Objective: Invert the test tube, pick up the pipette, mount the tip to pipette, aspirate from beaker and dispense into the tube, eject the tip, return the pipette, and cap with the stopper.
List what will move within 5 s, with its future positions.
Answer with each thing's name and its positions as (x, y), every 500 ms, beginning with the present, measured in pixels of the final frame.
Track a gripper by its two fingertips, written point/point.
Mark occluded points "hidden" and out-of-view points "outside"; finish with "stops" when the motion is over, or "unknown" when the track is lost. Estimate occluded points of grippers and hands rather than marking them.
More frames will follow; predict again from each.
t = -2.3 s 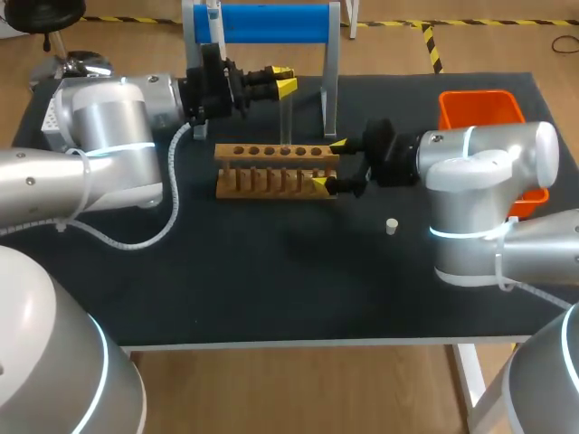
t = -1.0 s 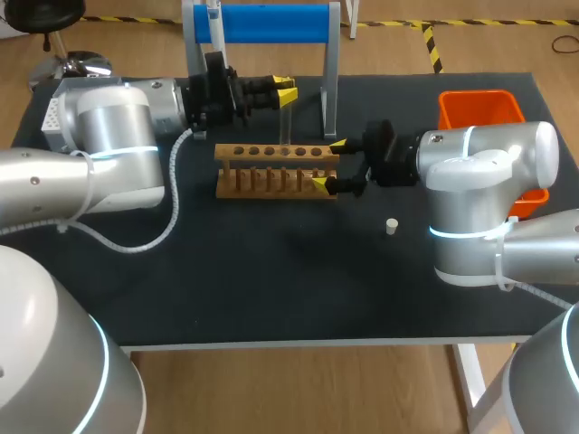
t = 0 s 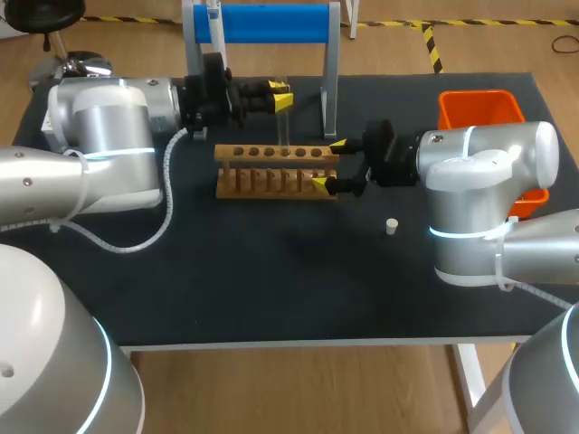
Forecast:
glass test tube: (282, 118) (284, 118) (284, 120) (284, 121) (284, 123) (284, 126) (286, 128) (285, 130) (285, 133) stops
robot's left gripper: (290, 90)/(292, 95) (292, 92)/(294, 97) (292, 95)/(294, 100) (292, 95)/(294, 101) (291, 99)/(293, 105) (292, 102)/(295, 108) (294, 104)/(297, 111) (294, 107)/(297, 113) (293, 110)/(296, 115) (294, 112)/(296, 118) (292, 111)/(297, 120)

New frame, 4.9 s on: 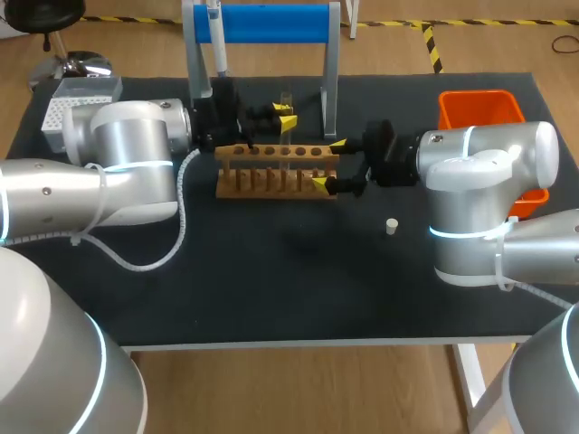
robot's left gripper: (293, 112)/(296, 118) (288, 103)/(300, 127) (286, 100)/(299, 126) (285, 100)/(296, 124) (288, 110)/(291, 116) (286, 110)/(289, 116) (284, 110)/(288, 117) (278, 94)/(290, 121) (236, 89)/(251, 116) (188, 117)/(209, 140) (130, 154)/(160, 172)

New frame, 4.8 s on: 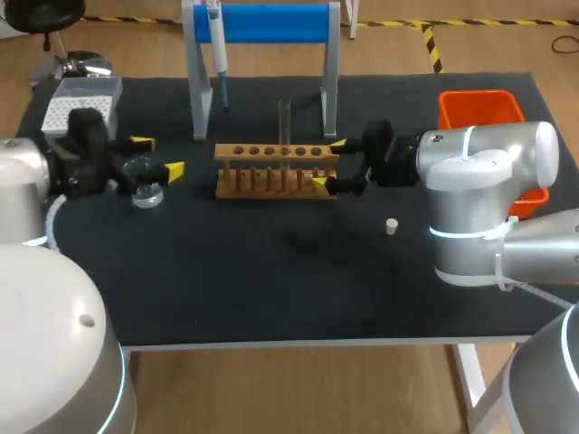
robot's left gripper: (157, 143)/(183, 164) (80, 162)/(118, 179) (29, 169)/(73, 183) (21, 171)/(66, 186) (21, 172)/(65, 186) (1, 152)/(48, 169) (6, 131)/(53, 145) (23, 120)/(66, 132) (39, 106)/(80, 118) (48, 93)/(88, 104) (54, 95)/(93, 104)

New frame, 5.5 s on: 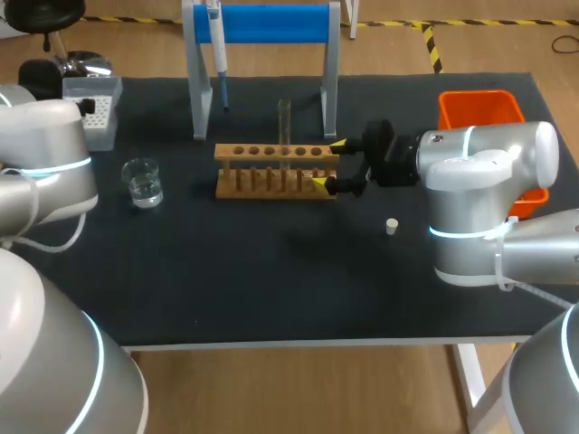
robot's left gripper: (61, 95)/(92, 101) (69, 96)/(87, 99) (73, 96)/(87, 98) (75, 95)/(87, 96) (75, 98)/(86, 99) (80, 99)/(83, 99) (80, 98)/(83, 98) (77, 93)/(80, 94) (72, 82)/(74, 82) (68, 65)/(71, 65) (78, 46)/(81, 47)

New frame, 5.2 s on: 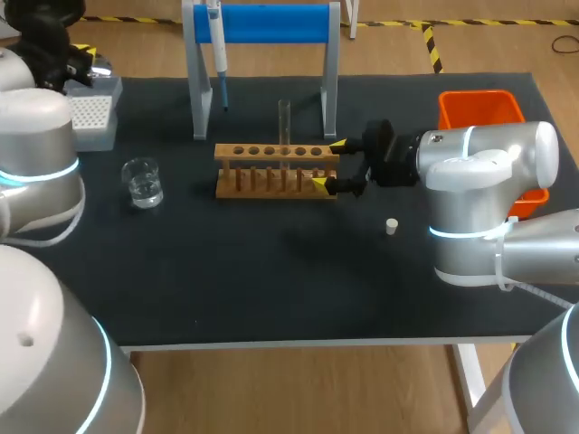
blue pipette tip: (93, 75) (84, 83) (75, 91) (142, 118) (205, 142) (254, 152) (274, 153) (277, 152) stops
robot's left gripper: (90, 49)/(93, 51) (91, 67)/(94, 69) (76, 71)/(78, 73) (148, 97)/(149, 100) (218, 129)/(218, 132) (267, 134)/(268, 137) (289, 136)/(290, 140) stops
robot's right gripper: (312, 182)/(327, 152) (312, 182)/(327, 152) (312, 182)/(327, 152) (312, 182)/(327, 152) (312, 182)/(327, 152) (312, 182)/(327, 152) (312, 182)/(327, 152) (312, 182)/(327, 152) (311, 182)/(326, 151) (329, 200)/(338, 163) (347, 202)/(349, 162)

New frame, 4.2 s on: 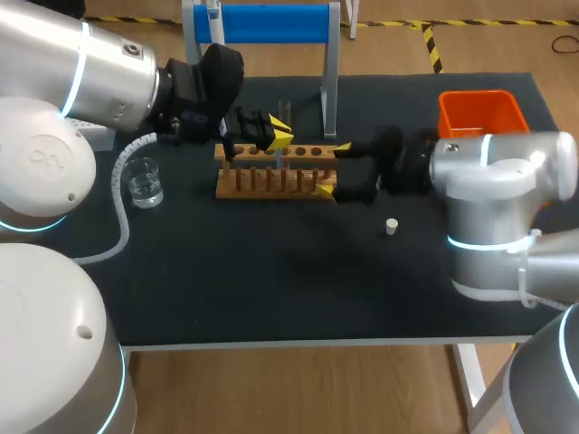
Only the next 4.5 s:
robot's right gripper: (317, 189)/(330, 156) (336, 202)/(342, 162) (355, 199)/(353, 160) (341, 195)/(334, 155) (317, 190)/(309, 150) (294, 181)/(286, 144) (279, 173)/(271, 140) (268, 169)/(261, 139) (262, 164)/(257, 145) (260, 157)/(259, 154)

